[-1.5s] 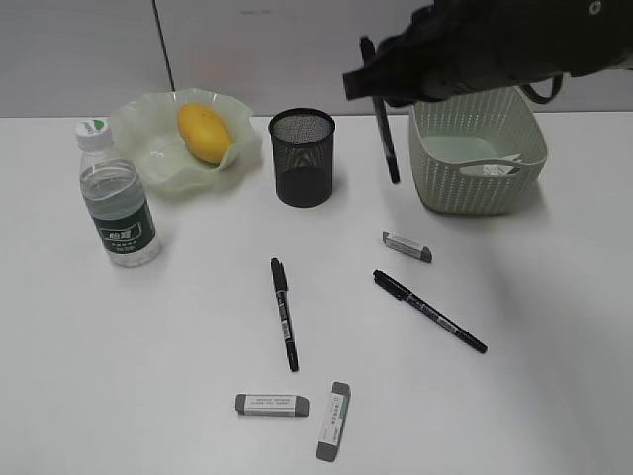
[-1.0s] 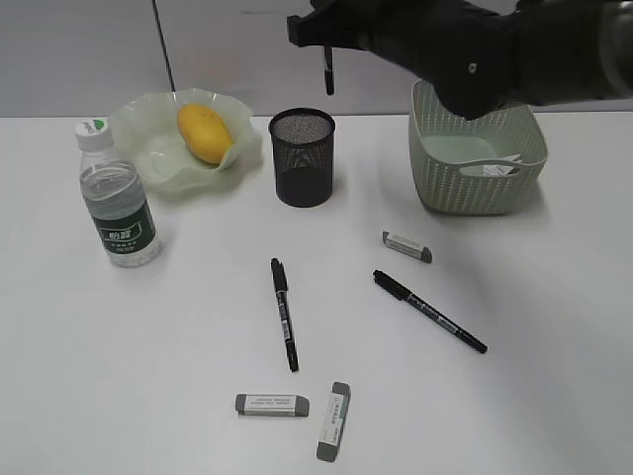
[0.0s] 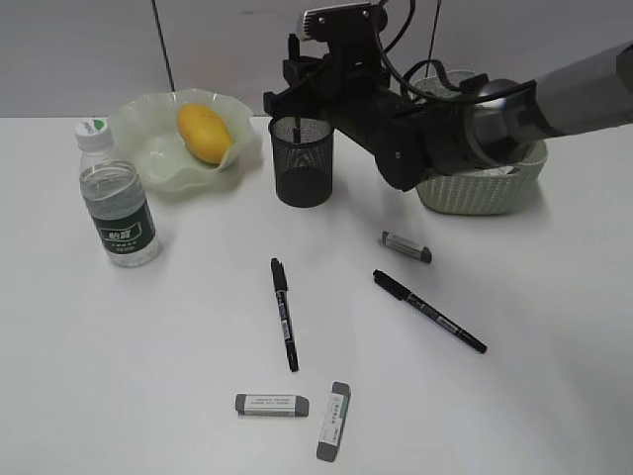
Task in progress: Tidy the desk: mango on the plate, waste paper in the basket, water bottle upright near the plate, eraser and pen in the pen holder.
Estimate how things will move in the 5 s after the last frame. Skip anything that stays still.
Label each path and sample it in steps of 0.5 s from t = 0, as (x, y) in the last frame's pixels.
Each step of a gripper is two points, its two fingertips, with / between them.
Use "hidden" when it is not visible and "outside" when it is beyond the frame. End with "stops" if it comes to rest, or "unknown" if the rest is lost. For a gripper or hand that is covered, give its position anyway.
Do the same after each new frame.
black marker pen: (296, 101) (299, 115) (303, 128) (306, 142) stops
robot's right gripper: (291, 70)/(302, 67) (292, 90)/(302, 87) (276, 100)/(318, 89) (278, 51)/(324, 41) (348, 96)/(395, 76) (524, 160)/(576, 131) outside outside outside stops

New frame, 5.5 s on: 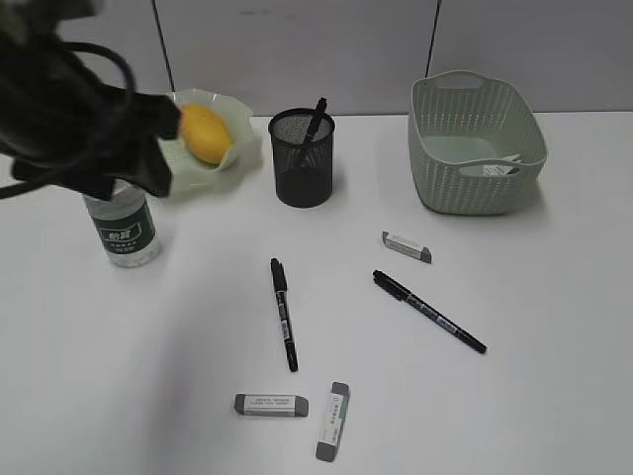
black marker pen: (284, 315) (284, 315) (284, 315) (284, 315) (284, 315) (284, 315) (281, 315) (276, 309) (275, 218) (296, 61) (320, 12)
robot's left gripper: (112, 186)/(162, 183) (231, 212)/(286, 202) (252, 255)/(303, 245) (267, 257)/(309, 252) (262, 277)/(304, 271) (262, 285)/(303, 279) (271, 283)/(290, 280) (272, 280)/(279, 279) (266, 203)/(274, 202) outside outside

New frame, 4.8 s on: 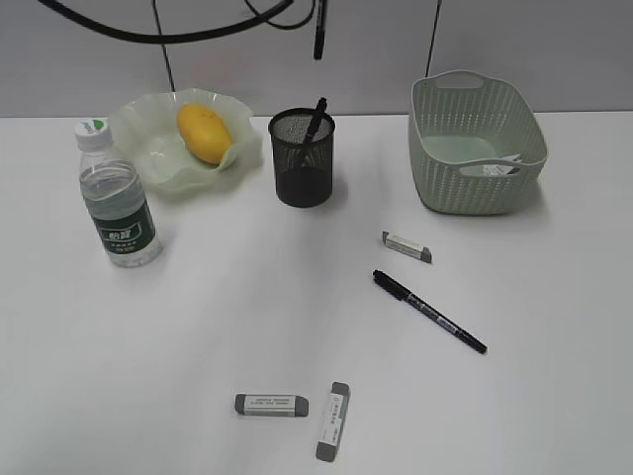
black marker pen: (322, 0) (316, 30) (309, 59) (306, 95) (292, 137) (289, 140) stops
robot's left gripper: outside outside (310, 15)/(316, 15) (307, 60)/(313, 61) (278, 82)/(309, 86) (224, 10)/(279, 14) outside outside outside outside outside
robot's right gripper: outside outside outside outside outside outside outside outside outside (486, 148)/(521, 129) (406, 241)/(432, 221)

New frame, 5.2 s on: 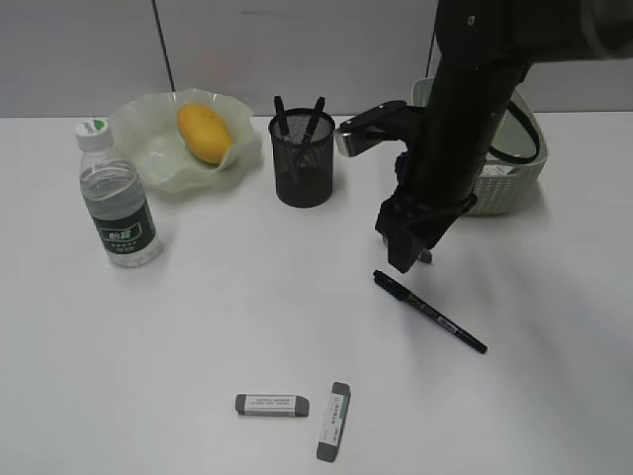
black marker pen: (429, 311) (429, 311) (429, 311) (367, 192) (317, 72) (307, 77) (297, 108) (288, 140) (287, 146) stops
robot's right gripper: (400, 261)/(424, 241) (392, 290)/(411, 272) (391, 298)/(408, 281) (379, 257)/(386, 251) (305, 28)/(316, 27) (289, 36)/(300, 33) (282, 69)/(304, 61) (269, 53)/(312, 37) (314, 128)/(348, 102) (425, 95)/(469, 75) outside

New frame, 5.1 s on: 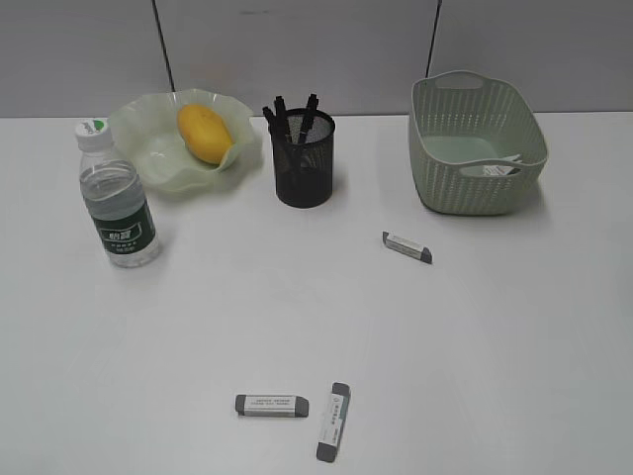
grey eraser with white sleeve: (272, 406) (272, 406) (272, 406) (272, 406) (272, 406) (272, 406) (272, 406) (272, 406) (271, 403) (271, 337) (300, 104)
robot's left gripper: outside outside outside (134, 286)/(138, 345) (262, 314)/(258, 363) (279, 339)/(275, 389) (282, 364)/(279, 413) (278, 373)/(276, 421) (279, 384)/(279, 408) (279, 357)/(279, 371) (295, 67)/(307, 72)

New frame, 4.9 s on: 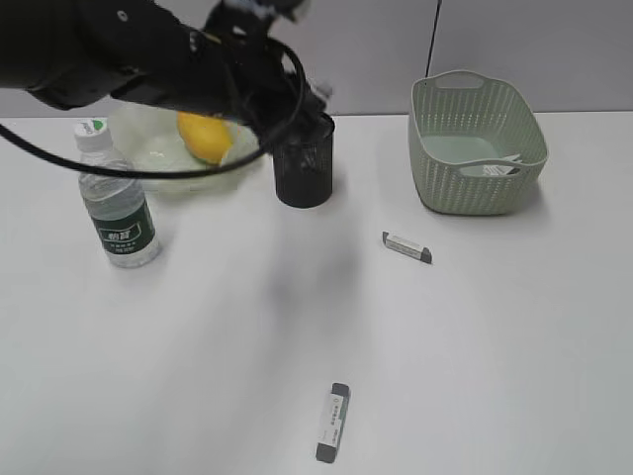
grey eraser with white sleeve: (306, 109) (273, 79) (293, 98) (305, 107) (310, 114) (305, 151) (302, 170) stops
robot's left gripper: (309, 109)/(320, 116) (268, 71)/(280, 75) (296, 95)/(307, 99) (305, 104)/(316, 108) (315, 107)/(325, 111) (305, 110)/(329, 119) (299, 39)/(343, 55) (139, 53)/(179, 66) outside outside outside
robot's right gripper: outside outside outside outside outside outside outside outside outside (479, 135)/(509, 114) (435, 215)/(455, 198)

